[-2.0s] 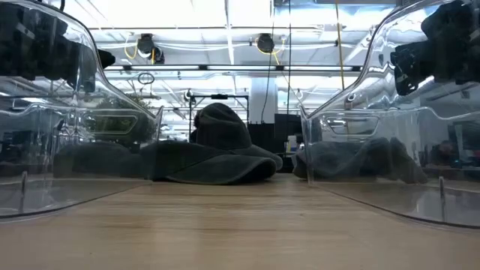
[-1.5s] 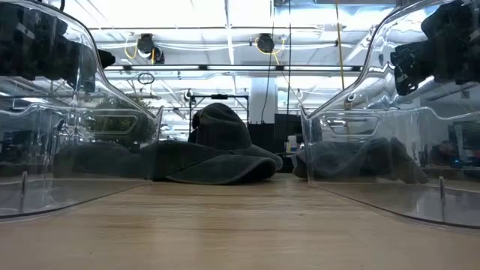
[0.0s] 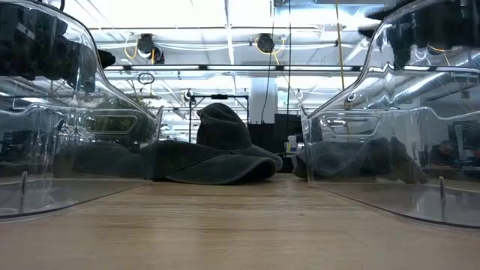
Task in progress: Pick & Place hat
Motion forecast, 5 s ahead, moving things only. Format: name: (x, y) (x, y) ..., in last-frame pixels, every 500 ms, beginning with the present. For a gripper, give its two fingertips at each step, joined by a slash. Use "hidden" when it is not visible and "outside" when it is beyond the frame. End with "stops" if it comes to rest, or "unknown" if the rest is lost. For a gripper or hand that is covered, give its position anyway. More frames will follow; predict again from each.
dark grey baseball cap: (359, 160) (359, 160) (359, 160) (349, 160) (346, 160) (345, 160) (332, 137) (309, 63) (295, 5) (254, 4) (243, 3)
dark grey baseball cap: (231, 140) (231, 140) (231, 140) (231, 140) (231, 140) (231, 140) (219, 136) (203, 132) (207, 136) stops
dark grey baseball cap: (204, 164) (204, 164) (204, 164) (204, 164) (204, 164) (204, 164) (200, 161) (194, 159) stops
clear plastic bin: (407, 124) (407, 124) (407, 124) (405, 129) (403, 132) stops
robot's left gripper: (117, 45)/(113, 41) (117, 45)/(113, 41) (117, 45)/(113, 41) (117, 45)/(113, 41) (117, 45)/(113, 41) (117, 45)/(114, 41) (117, 45)/(114, 41) (117, 45)/(113, 41) (117, 45)/(113, 41) (118, 31)/(114, 26) (126, 32)/(125, 25)
robot's right gripper: (358, 20)/(354, 34) (351, 108)/(363, 114) (359, 142)/(374, 151) (353, 140)/(362, 159) (349, 123)/(354, 145) (355, 136)/(359, 152) (340, 123)/(340, 123) (336, 23)/(336, 23) outside outside outside

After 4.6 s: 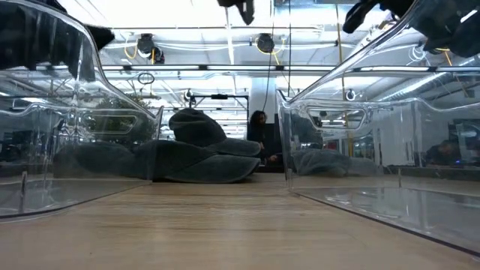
dark grey baseball cap: (240, 4) (244, 2) (239, 2) (243, 1) hidden (255, 1) (257, 2) (207, 5) (203, 2) hidden hidden
robot's left gripper: (118, 19)/(114, 14) (130, 43)/(129, 37) (173, 7)/outside outside outside outside outside outside outside outside outside
robot's right gripper: outside outside outside outside outside outside outside outside outside/(274, 8) outside outside

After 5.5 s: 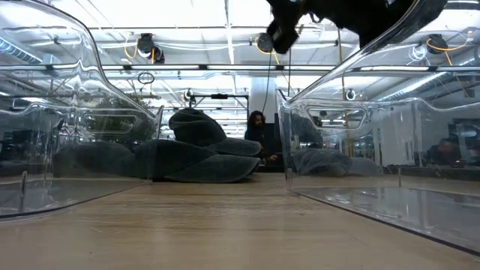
dark grey baseball cap: hidden hidden hidden hidden hidden hidden hidden hidden (127, 12) (73, 56) (51, 87)

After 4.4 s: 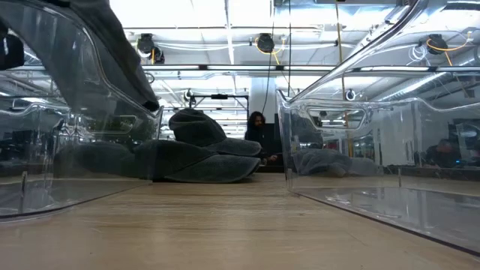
dark grey baseball cap: (79, 49) (49, 86) (58, 89) (66, 91) (75, 94) (75, 94) (92, 79) (121, 55) (150, 31) (172, 20) (180, 39)
clear plastic bin: (66, 124) (66, 124) (66, 124) (66, 124) (66, 124) (66, 124) (80, 121) (104, 118) (127, 114) (147, 113) (157, 113)
robot's left gripper: outside outside outside outside outside outside (25, 51)/(18, 30) (49, 61)/(47, 45) outside outside outside

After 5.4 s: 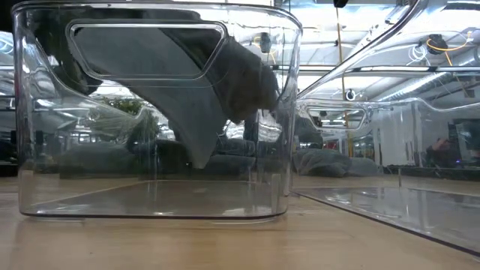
dark grey baseball cap: (173, 79) (173, 98) (174, 118) (174, 133) (174, 133) (176, 137) (189, 154) (176, 157) (115, 153) (106, 152) (94, 154)
clear plastic bin: (157, 113) (157, 113) (157, 113) (157, 113) (157, 113) (161, 113) (176, 113) (164, 116) (104, 129) (96, 132) (89, 135)
robot's left gripper: outside (147, 34)/outside (118, 76)/(120, 13) (113, 11)/outside outside (185, 32)/(185, 31) (175, 86)/(175, 85) (90, 70)/(90, 70) outside outside (79, 38)/(79, 38)

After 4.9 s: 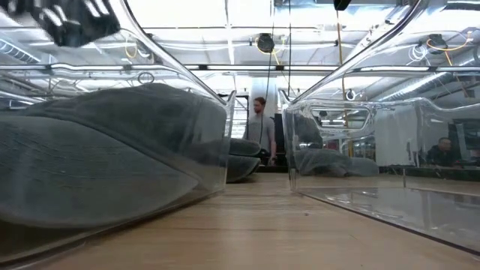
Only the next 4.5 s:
dark grey baseball cap: (333, 163) (333, 163) (333, 163) (333, 163) (333, 163) (333, 163) (333, 163) (319, 136) (297, 92) (277, 65)
clear plastic bin: (89, 135) (89, 135) (90, 124) stops
robot's left gripper: outside (148, 96)/(148, 96) (110, 120)/(110, 120) (138, 59)/(138, 59) outside outside (174, 13)/(174, 2) (174, 16)/(175, 5) (196, 20)/(204, 7) (234, 26)/(245, 4)
robot's right gripper: outside outside outside (306, 2)/(308, 26) (318, 112)/(328, 115) (324, 154)/(330, 154) (334, 167)/(336, 166) (328, 142)/(328, 142) (304, 69)/(304, 69) (286, 35)/(286, 35)

